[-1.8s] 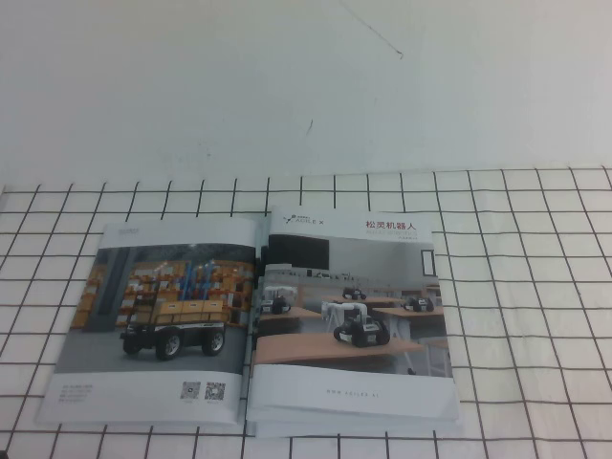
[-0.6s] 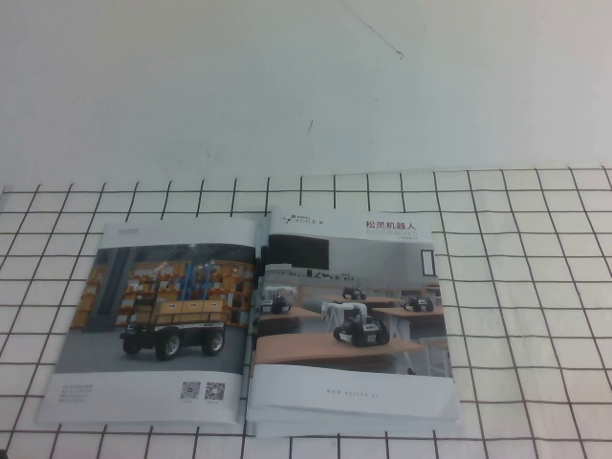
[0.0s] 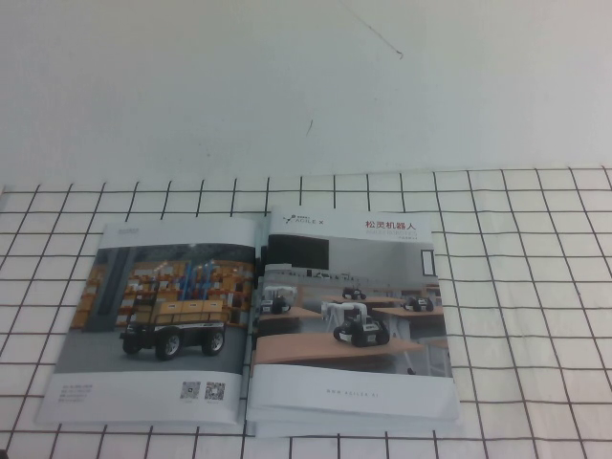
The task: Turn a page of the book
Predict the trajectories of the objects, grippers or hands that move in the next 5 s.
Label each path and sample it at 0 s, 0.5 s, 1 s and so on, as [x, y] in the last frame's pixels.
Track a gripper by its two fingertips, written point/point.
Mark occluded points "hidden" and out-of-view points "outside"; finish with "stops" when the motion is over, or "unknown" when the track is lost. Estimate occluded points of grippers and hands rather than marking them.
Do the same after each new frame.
robot's left gripper: outside outside outside outside outside outside outside outside [61, 293]/[61, 293] [188, 280]/[188, 280] [258, 322]/[258, 322]
robot's right gripper: outside outside outside outside outside outside outside outside outside [602, 292]/[602, 292] [517, 310]/[517, 310]

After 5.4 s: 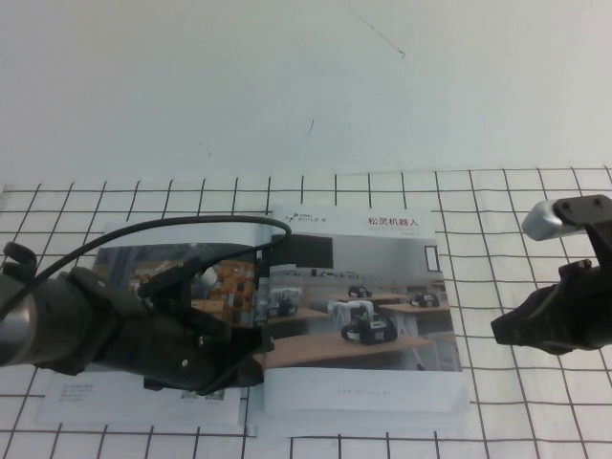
booklet with classroom robot cover: [361, 310] [365, 308] [365, 308] [365, 308] [369, 307] [372, 304] [370, 299] [369, 294] [366, 290] [365, 292] [366, 299]
robot's left gripper: [267, 375]/[267, 375] [271, 376]/[271, 376] [261, 332]/[261, 332] [285, 334]/[285, 334] [291, 353]/[291, 353] [293, 356]/[293, 356] stops
robot's right gripper: [498, 332]/[499, 332] [459, 309]/[476, 303] [442, 297]/[462, 292] [441, 306]/[460, 302] [439, 305]/[459, 300] [444, 315]/[463, 310] [433, 305]/[452, 300] [406, 290]/[420, 285] [392, 283]/[404, 280] [390, 252]/[399, 247] [359, 283]/[371, 276]

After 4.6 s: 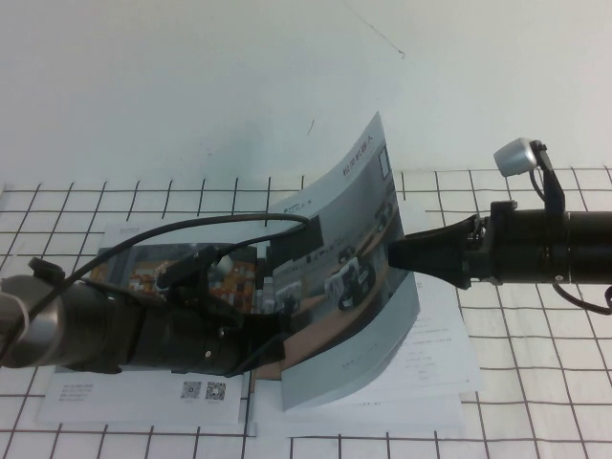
booklet with classroom robot cover: [364, 293] [366, 300] [367, 301] [367, 302] [345, 296] [307, 287] [285, 281] [289, 282] [299, 283] [305, 281] [311, 280]
robot's left gripper: [295, 358]/[295, 358] [295, 357]/[295, 357] [295, 358]/[295, 358] [295, 358]/[295, 358] [299, 348]/[299, 348] [288, 245]/[288, 245] [228, 256]/[228, 256] [169, 329]/[169, 328] [208, 343]/[208, 343] [207, 307]/[207, 307] [30, 246]/[30, 246]
robot's right gripper: [390, 253]/[400, 248] [351, 288]/[363, 281] [352, 285]/[365, 279] [346, 261]/[359, 254] [348, 255]/[361, 245] [342, 249]/[355, 239] [354, 269]/[368, 260] [364, 276]/[368, 273] [402, 257]/[402, 257] [429, 190]/[429, 190] [552, 88]/[552, 88]

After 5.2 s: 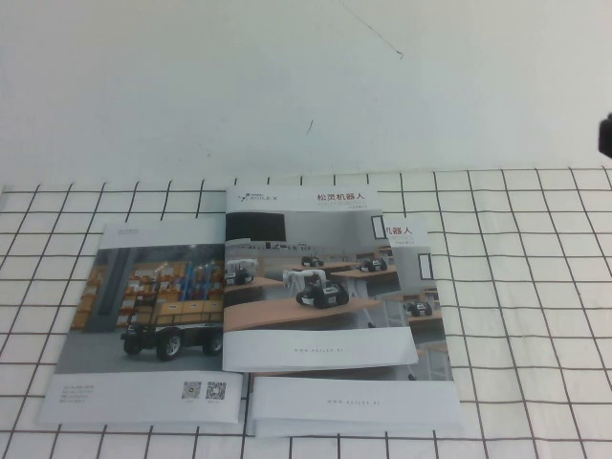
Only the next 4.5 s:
robot's right gripper: [610, 130]/[610, 130] outside outside outside outside outside outside outside outside outside

